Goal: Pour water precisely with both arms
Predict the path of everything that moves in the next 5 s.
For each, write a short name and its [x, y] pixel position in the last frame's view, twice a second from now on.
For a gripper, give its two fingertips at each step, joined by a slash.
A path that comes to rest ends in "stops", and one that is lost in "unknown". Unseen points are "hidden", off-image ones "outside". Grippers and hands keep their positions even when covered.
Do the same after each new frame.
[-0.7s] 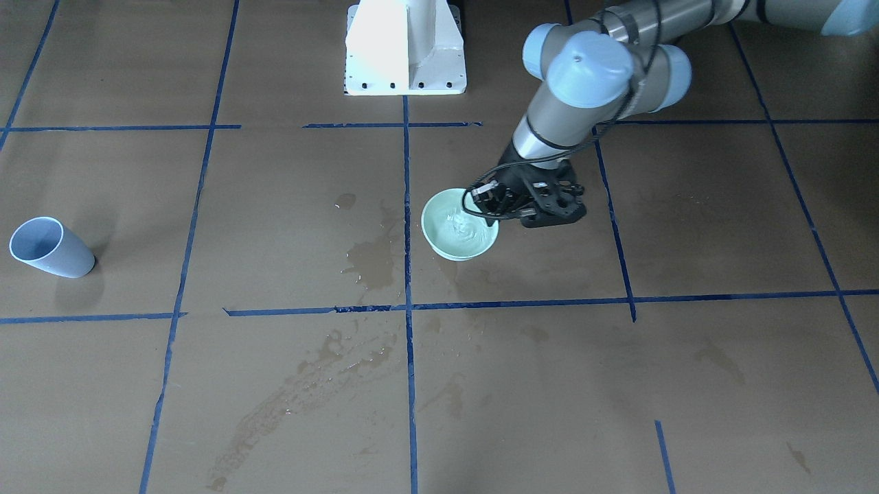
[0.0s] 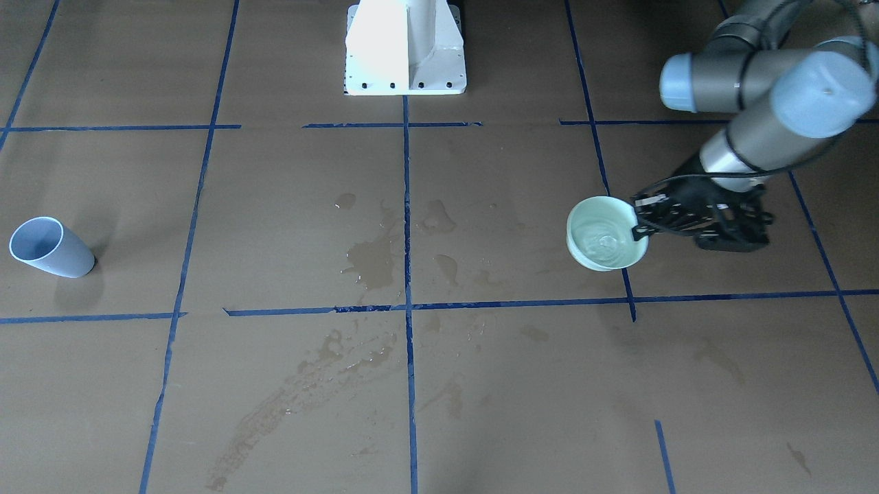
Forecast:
pale green bowl: [607, 233] [683, 221] [732, 214] [729, 219] [726, 224] stops
robot's left gripper: [635, 239]/[634, 238] [739, 224]/[738, 224] [765, 228]/[764, 227] [767, 235]/[766, 234] [754, 233]/[753, 232] [748, 232]/[736, 229] [766, 235]/[729, 224] [819, 239]/[776, 225] outside/[833, 209] outside outside

